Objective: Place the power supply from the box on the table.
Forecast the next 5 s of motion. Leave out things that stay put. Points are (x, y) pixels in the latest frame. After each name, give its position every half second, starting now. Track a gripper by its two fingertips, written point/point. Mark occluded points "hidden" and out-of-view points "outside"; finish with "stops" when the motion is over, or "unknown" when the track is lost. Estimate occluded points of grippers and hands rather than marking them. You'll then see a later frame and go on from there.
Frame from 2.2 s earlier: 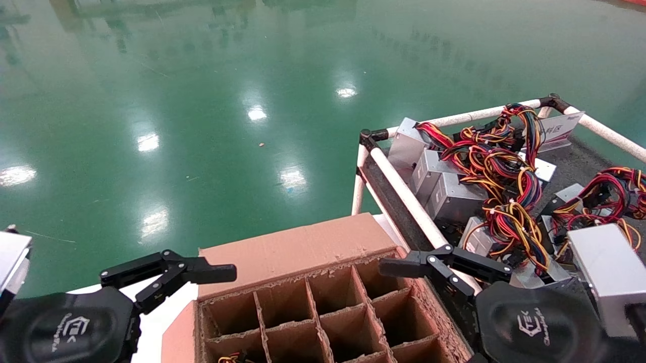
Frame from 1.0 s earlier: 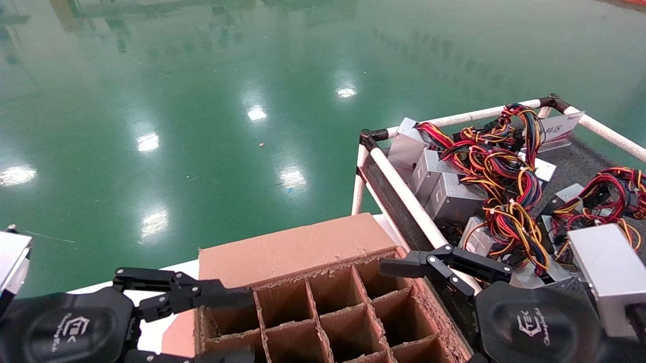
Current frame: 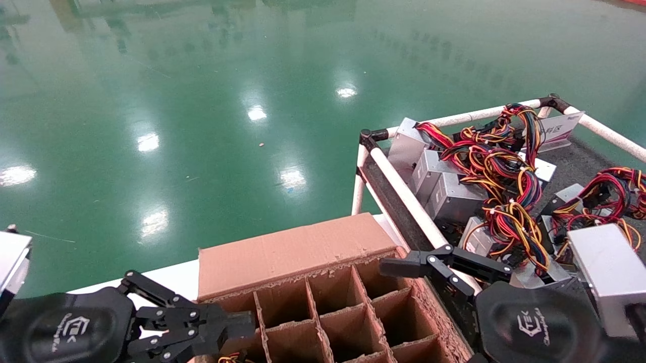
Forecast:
robot's left gripper: (201, 330)/(202, 324) (201, 333)/(202, 321) (196, 351)/(199, 306) outside/(192, 290) outside/(186, 284) stops
robot's right gripper: outside/(380, 294) outside/(367, 327) outside outside outside outside outside outside outside outside outside

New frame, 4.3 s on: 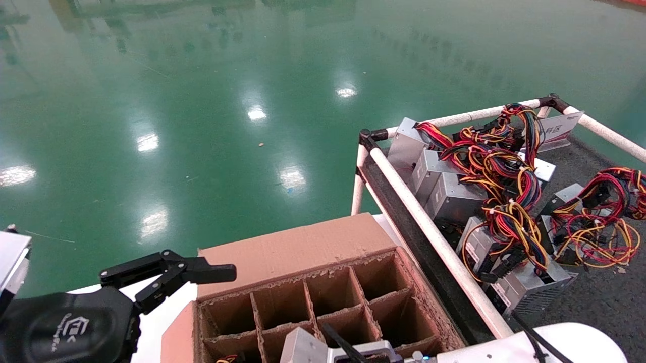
grey power supply with black cables: hidden hidden (227, 362) (249, 345) (277, 323) (341, 194) (449, 86) (543, 44) (618, 55) (635, 76) (613, 103)
robot's right gripper: outside outside outside (244, 339)/(246, 335) (272, 284)/(274, 281) (348, 95)/(349, 94) outside outside outside outside outside

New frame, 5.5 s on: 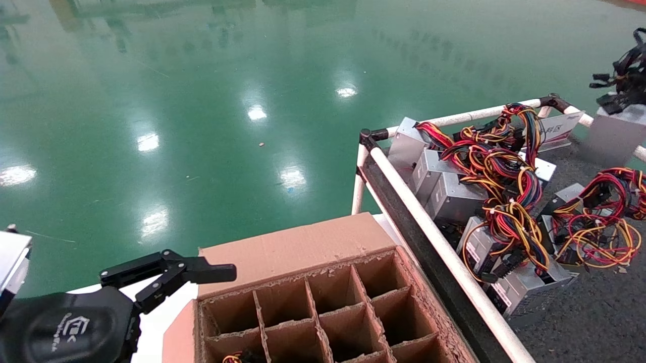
grey power supply with black cables: (618, 121) (581, 133) (556, 147) (549, 160) stops
robot's right gripper: outside (639, 50)/(640, 51) (594, 84)/(596, 85) (580, 115)/(582, 116) (582, 119)/(585, 121) (592, 103)/(604, 110) (584, 79)/(609, 93) (536, 74)/(567, 81) (472, 107)/(501, 99) (408, 207)/(428, 168) outside/(377, 299)

